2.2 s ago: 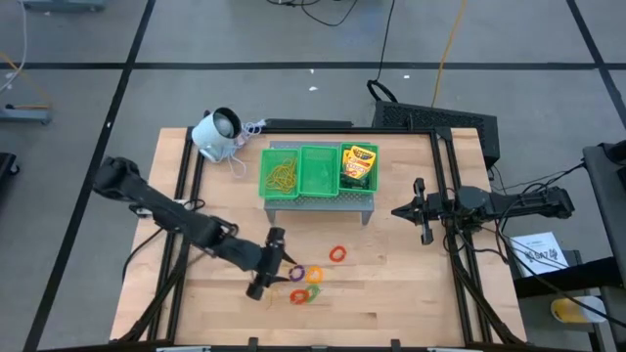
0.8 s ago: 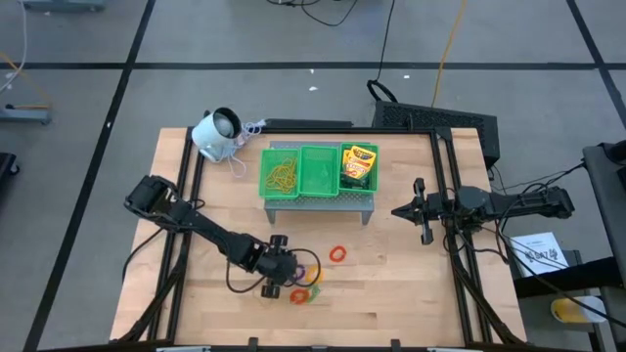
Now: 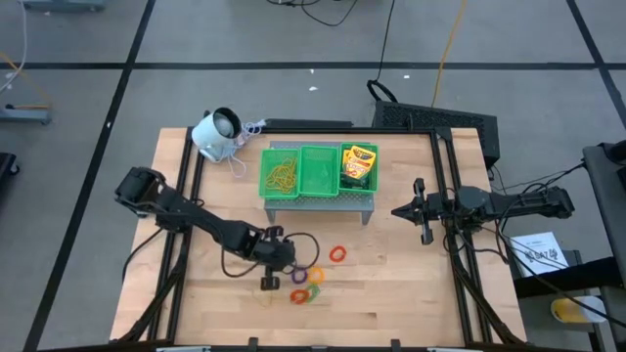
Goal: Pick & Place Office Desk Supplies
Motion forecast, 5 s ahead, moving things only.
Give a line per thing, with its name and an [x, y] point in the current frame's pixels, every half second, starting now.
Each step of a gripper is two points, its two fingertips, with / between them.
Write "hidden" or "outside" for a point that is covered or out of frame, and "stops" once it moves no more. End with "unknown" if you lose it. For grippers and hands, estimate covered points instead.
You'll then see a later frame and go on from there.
yellow rubber band: hidden hidden [293, 250] [287, 229] [282, 203] [270, 182] [260, 154] [271, 162] [281, 170] [285, 174] [284, 175]
robot's left gripper: [287, 263]/[287, 265] [292, 257]/[291, 259] [295, 251]/[294, 253] [286, 233]/[285, 235] [284, 207]/[284, 207] [271, 183]/[271, 183] [264, 157]/[265, 158] [282, 163]/[283, 165] [284, 166]/[285, 168] [281, 164]/[286, 169] [284, 194]/[285, 202]

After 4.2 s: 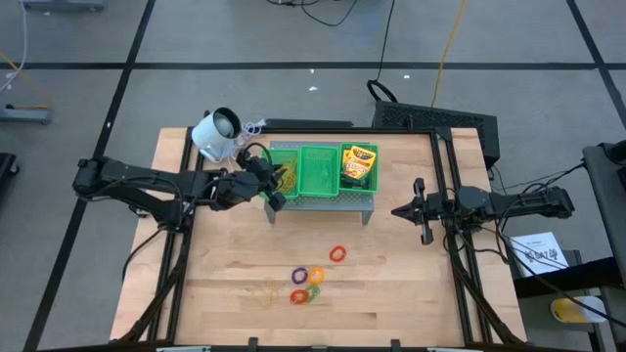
robot's left gripper: [283, 165]/[286, 169] [284, 172]/[288, 179] [280, 218]/[278, 226] [272, 276]/[269, 284] [265, 301]/[261, 308] [268, 290]/[266, 297] [267, 293]/[265, 296] [276, 280]/[275, 280] [284, 267]/[284, 268] [286, 272]/[286, 282] [285, 276]/[284, 284]

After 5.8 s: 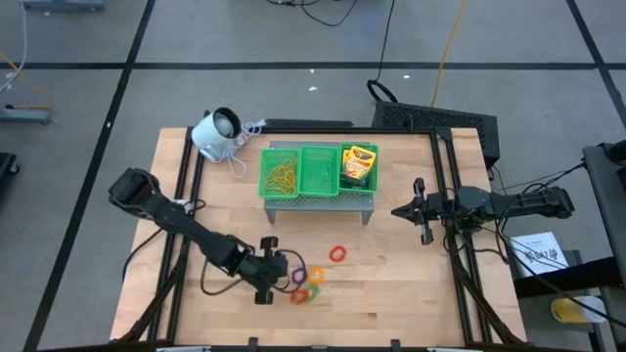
yellow rubber band: hidden [283, 258] [280, 211] [279, 176] [277, 164] [280, 173] stops
robot's left gripper: [286, 273]/[286, 274] [289, 254]/[289, 255] [283, 203]/[284, 204] [281, 164]/[281, 164] [276, 156]/[278, 157] [281, 162]/[282, 164] [272, 182]/[273, 185] [248, 195]/[248, 198] [239, 198]/[239, 200] stops
robot's right gripper: [392, 212]/[392, 212] [392, 212]/[392, 212] [392, 212]/[392, 212] [392, 212]/[392, 212] [392, 212]/[392, 212] [392, 212]/[392, 212] [392, 212]/[392, 212] [392, 212]/[392, 212] [396, 207]/[396, 207] [395, 214]/[394, 213] [344, 262]/[340, 246]

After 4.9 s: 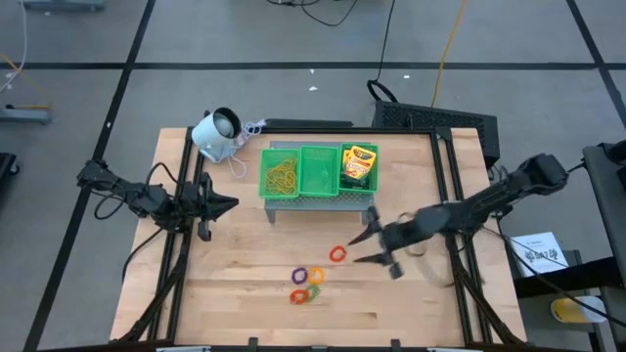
red coil hair tie: [337, 254] [337, 254] [337, 255] [332, 258] [326, 247] [314, 206] [319, 170] [313, 190] stops
robot's right gripper: [355, 258]/[350, 243] [337, 266]/[335, 255] [339, 265]/[337, 256] [334, 262]/[334, 261] [327, 259]/[327, 259] [317, 211]/[317, 211] [320, 174]/[321, 172] [319, 178]/[321, 170] [334, 227]/[332, 218] [376, 249]/[374, 244] [386, 247]/[384, 242]

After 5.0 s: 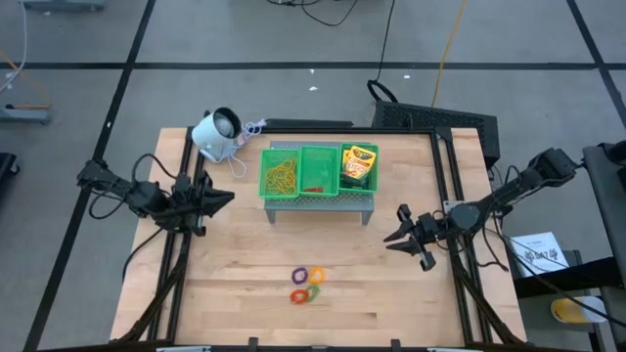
red coil hair tie: [299, 296] [299, 296] [299, 296] [299, 296] hidden hidden hidden [294, 261] [302, 233] [310, 193] [312, 180]
robot's left gripper: [235, 195]/[235, 197] [237, 202]/[237, 204] [282, 271]/[281, 274] [298, 282]/[297, 295] [305, 288]/[304, 300] [305, 286]/[304, 297] [300, 289]/[299, 291] [305, 269]/[305, 271] [314, 233]/[314, 235] [319, 186]/[320, 188] [315, 157]/[317, 161]

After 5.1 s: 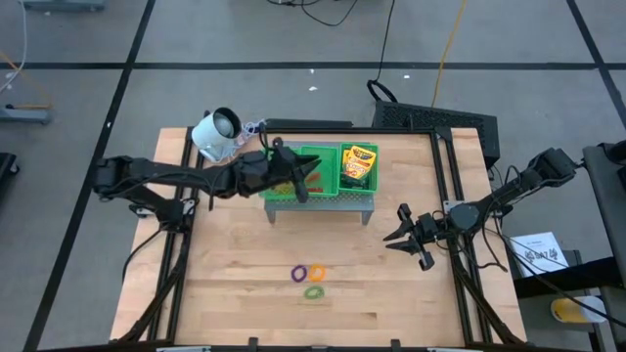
purple coil hair tie: [299, 274] [299, 274] [299, 274] [299, 274] [299, 274] [299, 274] [300, 273] [303, 267] [306, 259] [311, 240] [318, 228]
robot's left gripper: [318, 157]/[320, 161] [324, 174]/[325, 179] [305, 240]/[304, 245] [296, 276]/[295, 281] [298, 264]/[299, 270] [299, 259]/[300, 271] [297, 260]/[297, 265] [299, 261]/[299, 262] [305, 250]/[305, 251] [308, 231]/[308, 232] [317, 203]/[317, 204]

